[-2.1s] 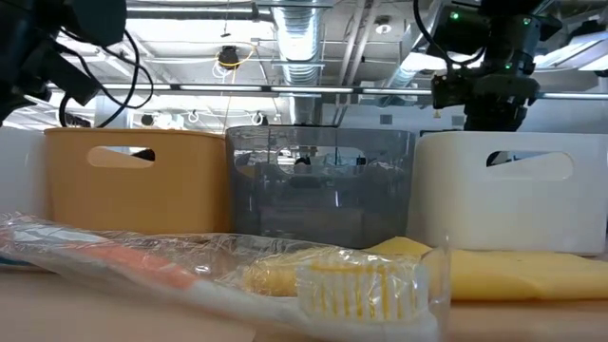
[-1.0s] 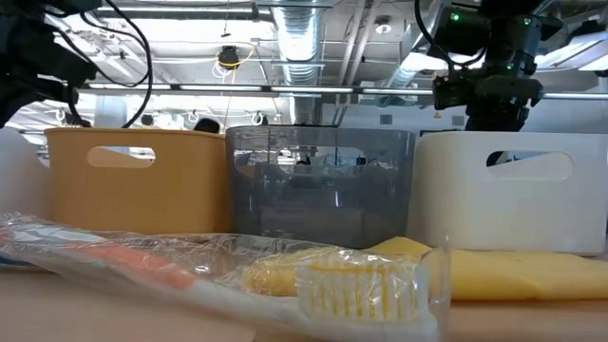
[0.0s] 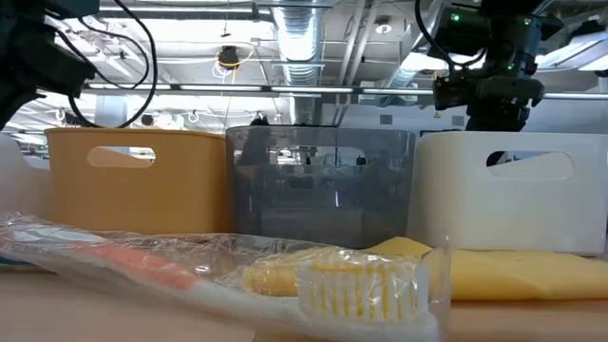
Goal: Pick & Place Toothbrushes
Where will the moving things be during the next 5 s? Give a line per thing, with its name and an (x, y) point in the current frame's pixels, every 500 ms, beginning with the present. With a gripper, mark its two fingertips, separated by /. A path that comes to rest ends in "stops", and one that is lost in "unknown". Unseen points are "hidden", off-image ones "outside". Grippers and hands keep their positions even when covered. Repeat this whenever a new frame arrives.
white plastic bin: (23, 184) (23, 184) (23, 181) (26, 179) (34, 180) (46, 181) (62, 183) (81, 185) (92, 186) stops
orange plastic bin: (140, 184) (140, 184) (140, 184) (147, 184) (164, 184) (187, 184) (217, 185) (244, 186) (250, 186) stops
translucent grey bin: (320, 186) (320, 186) (320, 186) (328, 186) (348, 187) (371, 187) (404, 189) (434, 190) (443, 190) stops
cream plastic bin: (508, 193) (508, 193) (508, 193) (513, 193) (526, 193) (538, 193) (554, 193) (568, 193) stops
folded yellow cloth: (432, 271) (432, 271) (432, 271) (437, 271) (448, 273) (467, 274) (496, 275) (521, 276) (530, 276) stops
robot's left gripper: outside outside outside outside (1, 164)/(1, 164) (17, 168)/(17, 168) (39, 170)/(39, 170) (82, 157)/(82, 157) (101, 142)/(101, 142) (142, 137)/(142, 137) (198, 75)/(198, 75)
robot's right gripper: (477, 178)/(477, 178) (477, 177)/(477, 177) (482, 178)/(482, 178) (503, 181)/(503, 181) (515, 181)/(515, 181) (525, 182)/(525, 182) (556, 194)/(556, 194) (560, 187)/(560, 187) (553, 180)/(553, 180) (531, 171)/(531, 171) (484, 140)/(484, 140)

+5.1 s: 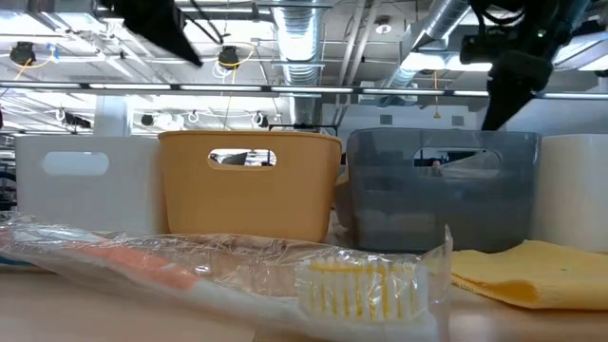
robot's left gripper: (203, 61)/(203, 61) outside outside outside outside outside outside outside outside outside outside
robot's right gripper: (478, 137)/(478, 137) (460, 83)/(460, 83) (430, 9)/(430, 9) (413, 30)/(413, 30) (405, 23)/(405, 23) outside (415, 13)/(415, 13) (417, 18)/(417, 18) (420, 24)/(420, 24) (417, 33)/(417, 33) (420, 39)/(420, 39)

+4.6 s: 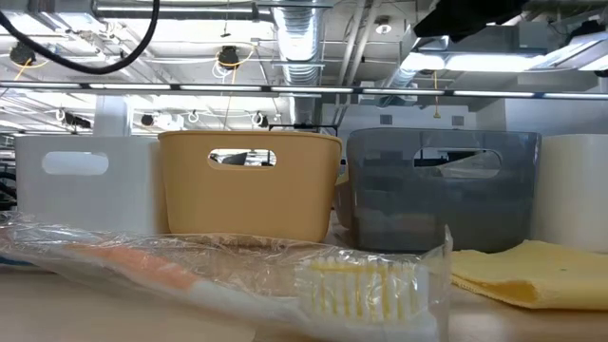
robot's right gripper: (417, 33)/(417, 33) (422, 42)/(422, 42) (422, 42)/(422, 42) (422, 42)/(422, 42) (424, 46)/(424, 46) stops

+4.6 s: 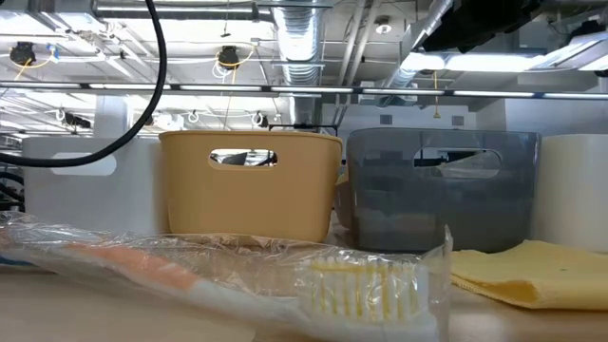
robot's right gripper: (426, 48)/(426, 48) (425, 48)/(425, 48) (425, 46)/(425, 46) outside outside outside outside outside outside outside outside

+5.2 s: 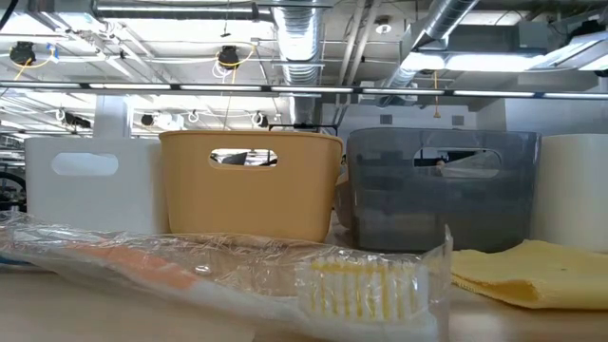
wrapped purple toothbrush: hidden hidden hidden hidden hidden (344, 11) (375, 50) (447, 88) (464, 104) (482, 119) (495, 136)
robot's right gripper: outside outside outside outside outside outside (353, 41)/(354, 42) (420, 84)/(421, 85) (468, 91)/(468, 92) (491, 119)/(491, 119) (493, 147)/(493, 148)

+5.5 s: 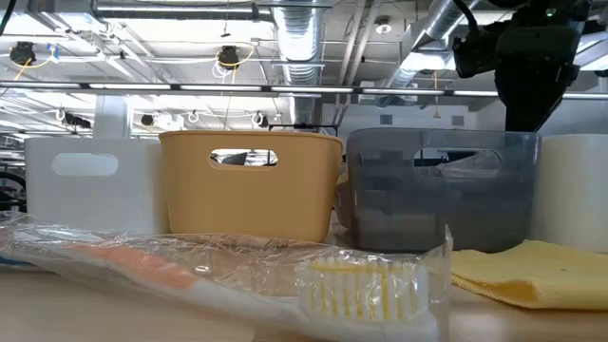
wrapped purple toothbrush: (503, 156) (495, 175) (489, 188) (489, 194) (489, 199) stops
robot's right gripper: (506, 158)/(506, 158) (510, 177)/(510, 177) (507, 186)/(507, 186) (491, 169)/(492, 170) (467, 126)/(468, 130) (565, 124)/(566, 124) outside outside outside outside outside

